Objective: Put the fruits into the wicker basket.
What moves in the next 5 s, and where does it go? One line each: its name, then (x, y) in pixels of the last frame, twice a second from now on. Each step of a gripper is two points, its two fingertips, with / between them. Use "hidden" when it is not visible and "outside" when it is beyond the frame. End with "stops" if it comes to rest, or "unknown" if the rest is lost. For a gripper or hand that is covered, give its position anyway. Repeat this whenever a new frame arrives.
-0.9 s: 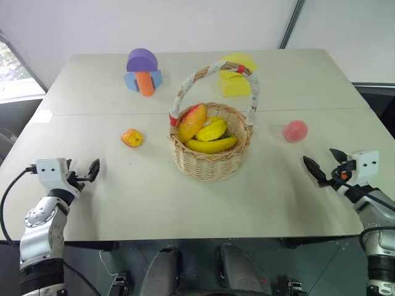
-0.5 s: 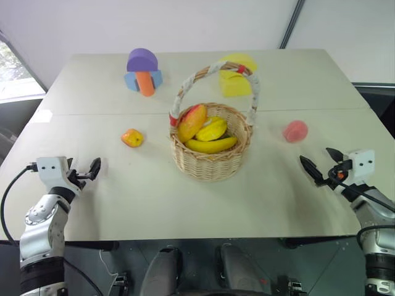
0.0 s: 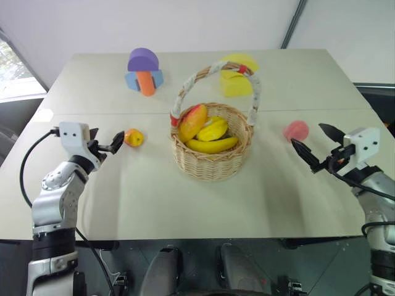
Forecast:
small yellow-orange fruit: (132, 138) (132, 138) (133, 136) (155, 131) (196, 137) (213, 151) (223, 155) stops
pink peach: (296, 131) (296, 131) (296, 131) (296, 131) (296, 131) (296, 131) (284, 130) (256, 125) (226, 132) (206, 139) (210, 143)
left gripper: (123, 131)/(98, 128) (144, 132)/(120, 125) (142, 136)/(124, 128) (166, 137)/(149, 123) (207, 144)/(189, 123) (220, 153)/(203, 128) (216, 157)/(198, 131) (192, 155)/(175, 132) (179, 154)/(163, 132) (180, 155)/(163, 133) (183, 154)/(165, 132)
right gripper: (291, 138)/(318, 124) (259, 157)/(278, 128) (236, 161)/(252, 127) (235, 155)/(251, 120) (253, 144)/(270, 117) (276, 132)/(296, 122) (274, 129)/(295, 122) (245, 130)/(266, 117) (214, 133)/(236, 112) (237, 135)/(257, 113) (243, 118)/(258, 111)

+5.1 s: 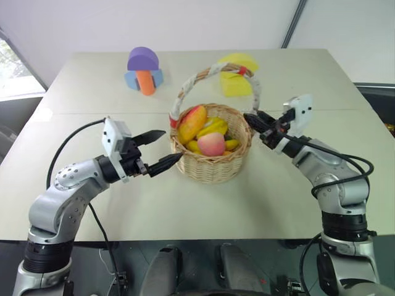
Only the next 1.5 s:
pink peach: (212, 144) (247, 131) (294, 118) (322, 110)
wicker basket: (212, 136) (250, 125) (297, 115) (325, 108)
red-yellow mango: (192, 123) (234, 111) (286, 100) (316, 93)
yellow banana: (212, 147) (247, 136) (294, 124) (321, 116)
yellow starfruit: (212, 129) (251, 123) (303, 116) (331, 112)
left gripper: (183, 154)/(166, 132) (183, 154)/(167, 134) (183, 155)/(166, 135) (173, 154)/(155, 137)
right gripper: (243, 114)/(257, 111) (286, 113)/(299, 111) (336, 113)/(348, 110) (360, 123)/(389, 118)

